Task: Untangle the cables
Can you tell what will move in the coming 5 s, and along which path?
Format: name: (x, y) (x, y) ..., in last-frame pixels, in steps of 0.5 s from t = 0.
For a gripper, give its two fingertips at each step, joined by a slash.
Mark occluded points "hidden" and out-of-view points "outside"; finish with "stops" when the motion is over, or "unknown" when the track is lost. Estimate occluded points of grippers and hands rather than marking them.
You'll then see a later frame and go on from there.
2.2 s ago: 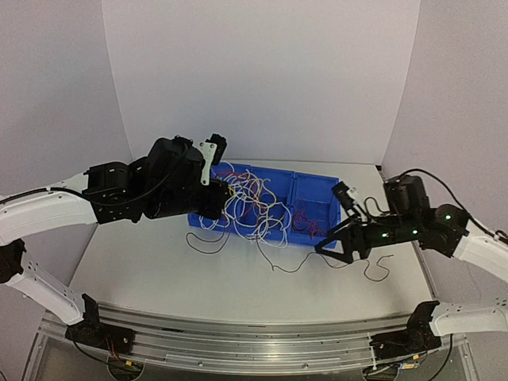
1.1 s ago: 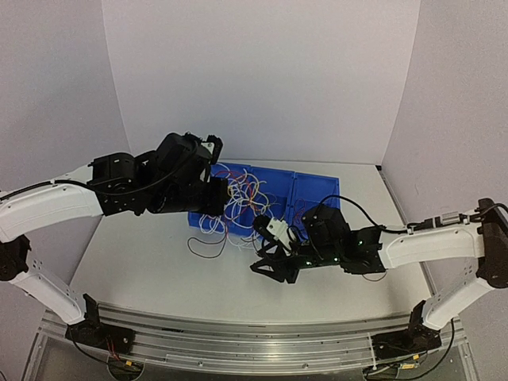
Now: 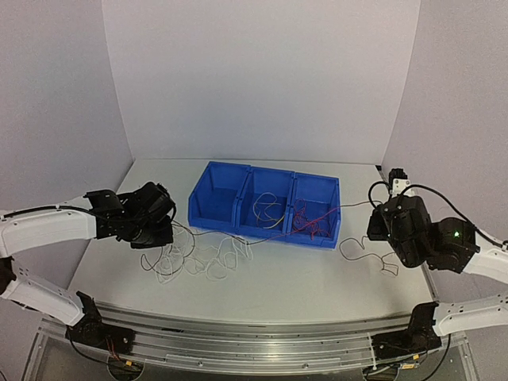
red cable: (341, 226) (416, 208) (391, 198) (354, 165) (340, 149) (325, 132) (313, 164) (312, 183) (312, 195) (311, 203) (312, 208)
red cable: (172, 249) (163, 258) (167, 257) (169, 257) (170, 258) (172, 259) stops
white cable: (202, 260) (187, 260) (188, 260) (189, 260) (190, 260) (191, 260) stops
white cable: (227, 256) (205, 259) (205, 259) (206, 259) (208, 259) (210, 260) (212, 260) stops
yellow cable: (167, 243) (160, 249) (164, 251) (166, 252) (168, 253) (171, 254) stops
robot's left gripper: (160, 235)/(161, 235) (150, 247)/(150, 247) (159, 246)/(160, 246) (164, 248)/(166, 248) (167, 250)/(170, 250) (170, 253)/(172, 253) stops
robot's right gripper: (379, 207)/(379, 207) (447, 171)/(447, 171) (404, 134)/(404, 134) (370, 68)/(370, 68) (328, 33)/(328, 33) (336, 18)/(336, 18) (307, 98)/(307, 98) (334, 110)/(334, 110) (323, 136)/(323, 136) (319, 165)/(319, 165) (321, 191)/(321, 191)

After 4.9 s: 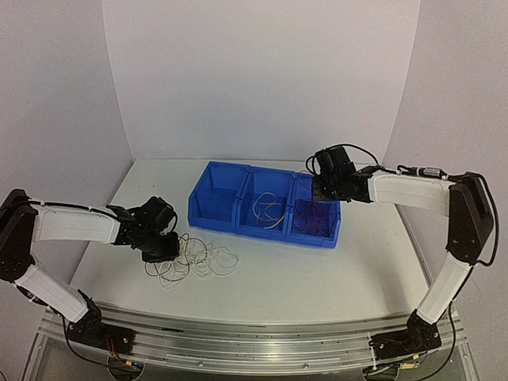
red cable: (175, 258) (175, 258) (176, 258) (179, 259) (186, 260) (194, 261) (193, 259) (190, 255) (182, 257) (166, 261) (165, 261)
white cable: (194, 260) (194, 260) (195, 261) (198, 262) (205, 264) (212, 266) (214, 265) (215, 261) (209, 260) (208, 262) (221, 264)
white cable: (215, 260) (215, 260) (216, 261) (218, 262) (223, 265) (227, 268) (236, 261) (263, 242) (323, 229) (343, 252) (338, 259)
white cable: (175, 265) (175, 265) (175, 266) (177, 267) (186, 269) (195, 271) (195, 269) (191, 264) (175, 258) (163, 262) (164, 263)
yellow cable: (173, 256) (173, 256) (174, 256) (175, 256) (185, 256) (194, 256) (191, 256) (182, 254) (166, 256) (154, 258) (158, 259)
robot's left gripper: (172, 254)/(173, 254) (172, 254)/(173, 254) (173, 255)/(175, 254) (176, 254)/(176, 254) (195, 253)/(195, 253) (199, 254)/(199, 254) (199, 255)/(199, 255) (181, 250)/(181, 250) (160, 256)/(160, 256) (146, 257)/(146, 257) (147, 257)/(147, 257)
robot's right gripper: (321, 189)/(321, 189) (316, 209)/(316, 209) (311, 202)/(322, 202) (292, 200)/(317, 196) (243, 268)/(259, 248) (239, 279)/(250, 262) (242, 270)/(243, 269) (295, 223)/(295, 223) (392, 196)/(392, 196) (444, 193)/(444, 193) (437, 187)/(437, 187)

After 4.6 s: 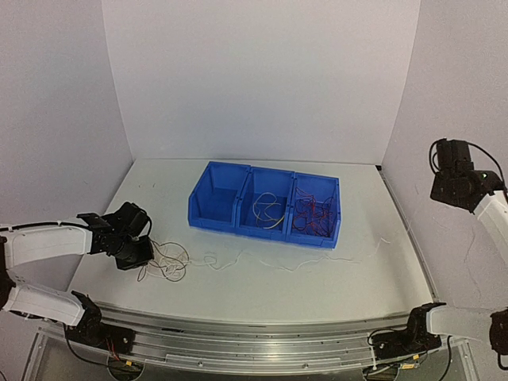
red cable: (164, 262) (165, 261) (167, 260) (168, 260) (168, 260) (169, 261) (182, 264) (200, 264) stops
white cable: (208, 262) (222, 264) (237, 266) (255, 266) (262, 264) (259, 266) (255, 264) (245, 243) (225, 202) (223, 165) (222, 159)
white cable: (346, 256) (336, 260) (327, 264) (321, 268) (316, 274) (318, 275) (320, 275) (324, 272) stops
white cable: (161, 263) (164, 263) (168, 263) (169, 264) (169, 264) (170, 264) (183, 264) (200, 263) stops
yellow cable: (152, 259) (159, 259) (165, 260) (167, 260) (168, 260) (171, 260) (186, 261) (202, 262) stops
robot's left gripper: (144, 258)/(144, 258) (149, 255)/(149, 255) (138, 241)/(166, 230) (185, 234)/(217, 243) (213, 260)/(235, 271) (215, 270)/(230, 278) (225, 268)/(225, 268) (232, 206)/(232, 206) (231, 161)/(231, 161) (217, 41)/(217, 41) (207, 65)/(207, 65)
robot's right gripper: (451, 191)/(451, 191) (431, 186)/(431, 186) (363, 231)/(363, 231) (331, 259)/(331, 259) (326, 264)/(326, 264) (325, 268)/(325, 268) (318, 267)/(325, 268) (313, 260)/(336, 259) (249, 282)/(266, 259) (261, 275)/(281, 252) (283, 271)/(306, 251)

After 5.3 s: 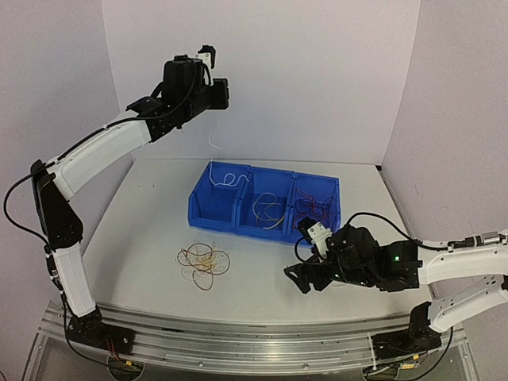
white cable: (220, 166) (223, 173) (223, 186) (223, 196) stops
white cable: (327, 271) (327, 271) (327, 271) (327, 271) (327, 271) (327, 271) (327, 271) (327, 271) (325, 272) (283, 248) (223, 203)
robot's left gripper: (220, 86)/(220, 86) (219, 115)/(219, 115) (231, 170)/(231, 170) (244, 177)/(244, 177) (238, 167)/(243, 167) (228, 164)/(253, 166) (202, 130)/(234, 131) (156, 226)/(187, 225) (152, 235)/(182, 231) (156, 241)/(185, 237) (160, 245)/(189, 241)
robot's right gripper: (287, 271)/(312, 252) (299, 269)/(325, 251) (306, 265)/(335, 249) (308, 264)/(337, 249) (310, 262)/(340, 248) (322, 260)/(353, 247) (326, 268)/(357, 261) (313, 277)/(342, 272) (324, 272)/(325, 272) (289, 257)/(289, 257) (219, 195)/(219, 195)

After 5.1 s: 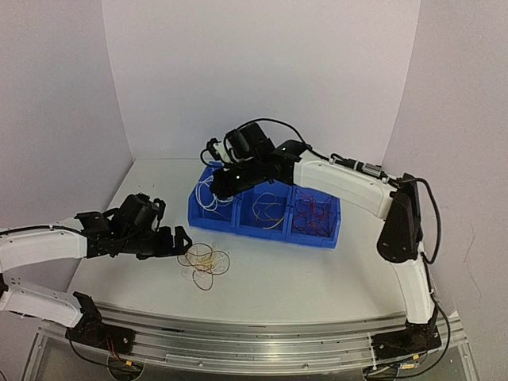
red cable: (203, 264) (203, 264) (203, 264) (203, 264) (204, 264) (204, 264) (209, 259) (242, 237) (290, 222) (354, 218) (407, 200)
white cable: (210, 194) (212, 192) (216, 209) stops
white cable: (203, 263) (203, 263) (203, 263) (203, 263) (204, 263) (205, 263) (205, 263) (197, 266) (194, 267) (184, 270) (183, 270)
yellow cable: (204, 262) (204, 262) (204, 262) (204, 262) (205, 262) (206, 262) (206, 260) (199, 261) (194, 260) (183, 267) (183, 267)
robot's left gripper: (159, 247)/(188, 243) (159, 252)/(187, 248) (163, 253)/(191, 249) (176, 258)/(201, 255) (177, 265)/(198, 261) (180, 265)/(201, 260) (189, 258)/(199, 256) (187, 257)/(187, 257) (179, 254)/(179, 254) (168, 261)/(168, 261) (169, 262)/(169, 262)
robot's right gripper: (212, 189)/(212, 189) (213, 184)/(213, 183) (206, 189)/(225, 182) (216, 242)/(231, 224) (219, 263)/(229, 248) (219, 254)/(219, 254) (221, 242)/(221, 242) (286, 204)/(286, 204) (374, 175)/(374, 175) (424, 166)/(424, 166) (419, 150)/(419, 150)

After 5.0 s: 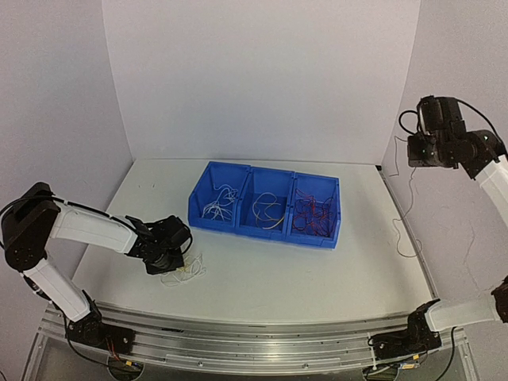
red cable: (407, 200) (363, 167) (337, 151) (327, 146) (328, 160) (332, 181) (332, 198) (319, 205) (314, 211) (312, 214) (311, 217)
robot's right gripper: (419, 150)/(419, 150) (396, 98)/(396, 98) (364, 64)/(364, 64) (359, 54)/(359, 54) (332, 127)/(332, 127) (348, 156)/(348, 156) (368, 149)/(368, 149) (341, 164)/(341, 164) (328, 181)/(328, 181) (326, 197)/(326, 197) (317, 199)/(327, 196)

